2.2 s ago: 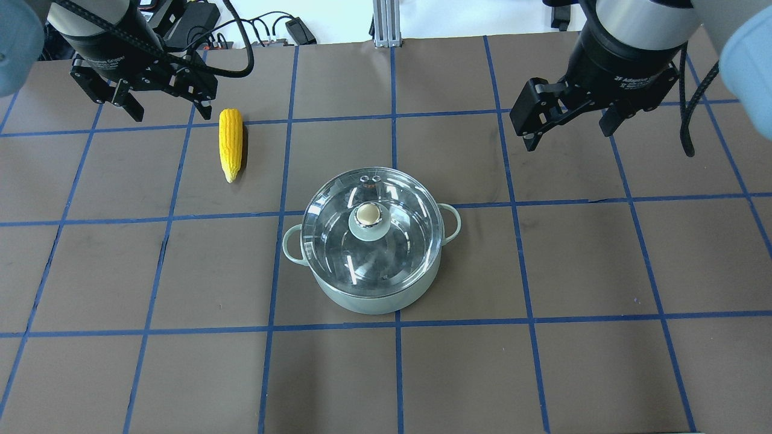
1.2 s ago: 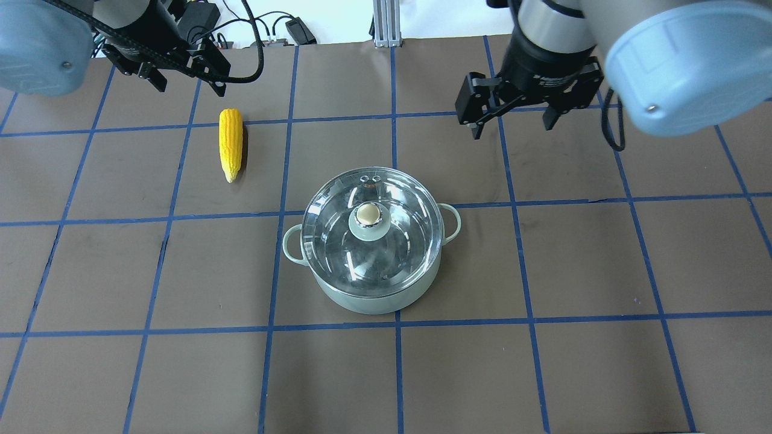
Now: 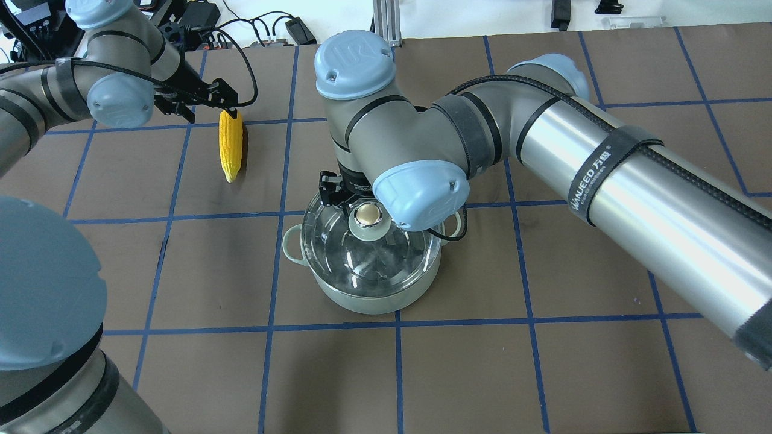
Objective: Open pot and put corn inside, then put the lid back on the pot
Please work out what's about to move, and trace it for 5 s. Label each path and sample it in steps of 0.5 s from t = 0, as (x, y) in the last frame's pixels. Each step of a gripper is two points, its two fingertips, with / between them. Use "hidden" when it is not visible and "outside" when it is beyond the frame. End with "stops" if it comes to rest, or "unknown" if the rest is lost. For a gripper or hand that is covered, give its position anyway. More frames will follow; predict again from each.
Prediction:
yellow corn cob: (230, 145) (230, 145) (230, 144) (229, 132) (227, 119) (250, 112) (319, 135) (354, 181) (362, 209) (365, 226) (368, 243)
glass pot lid with knob: (370, 230) (370, 230) (373, 223) (457, 190) (541, 156) (601, 135) (607, 135) stops
robot's left gripper: (196, 119)/(234, 114) (209, 134)/(245, 129) (217, 146)/(249, 141) (222, 140)/(239, 138) (207, 115)/(225, 110) (242, 103)/(258, 98) (313, 120)/(331, 115) (350, 173)/(367, 169) (355, 219)/(373, 216) (356, 229)/(373, 226) (346, 231)/(384, 225)
robot's right gripper: (342, 216)/(394, 218) (346, 221)/(384, 222) (348, 211)/(376, 212) (389, 160)/(418, 161) (514, 126)/(544, 125) (587, 122)/(617, 119) stops

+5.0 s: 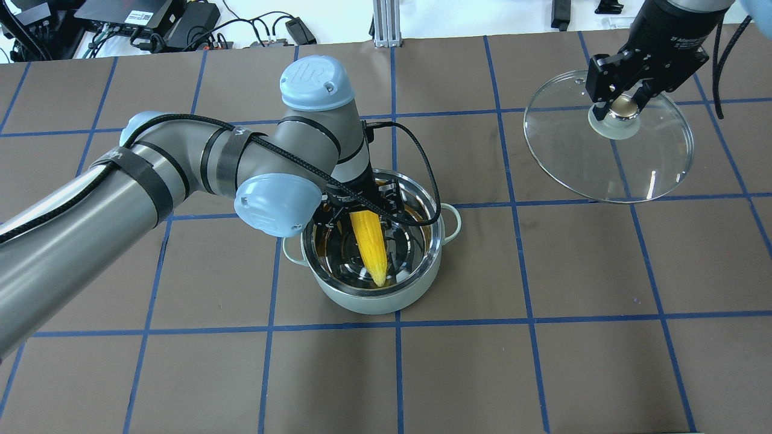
glass pot lid with knob: (608, 135) (607, 135) (578, 139) (520, 149) (430, 181) (372, 215) (372, 221) (371, 226) stops
robot's left gripper: (345, 231)/(384, 225) (329, 219)/(379, 213) (249, 139)/(302, 135) (201, 96)/(258, 95) (159, 92)/(220, 89) (150, 96)/(211, 92) (153, 103)/(213, 100) (155, 108)/(215, 105) stops
robot's right gripper: (592, 125)/(623, 122) (592, 126)/(622, 123) (584, 122)/(615, 120) (504, 133)/(535, 132) (396, 162)/(427, 163) (351, 197)/(380, 199) (352, 211)/(381, 213) (351, 213)/(379, 215) (348, 217)/(377, 220) stops

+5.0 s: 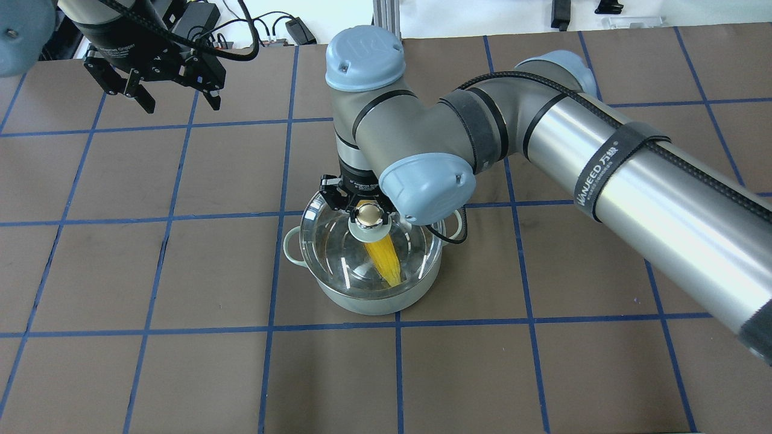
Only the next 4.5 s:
robot's right gripper: (349, 223)/(377, 225) (350, 218)/(378, 220) (337, 205)/(390, 208) (396, 155)/(455, 154) (491, 134)/(558, 123) (527, 125)/(594, 113) (533, 125)/(599, 113) stops

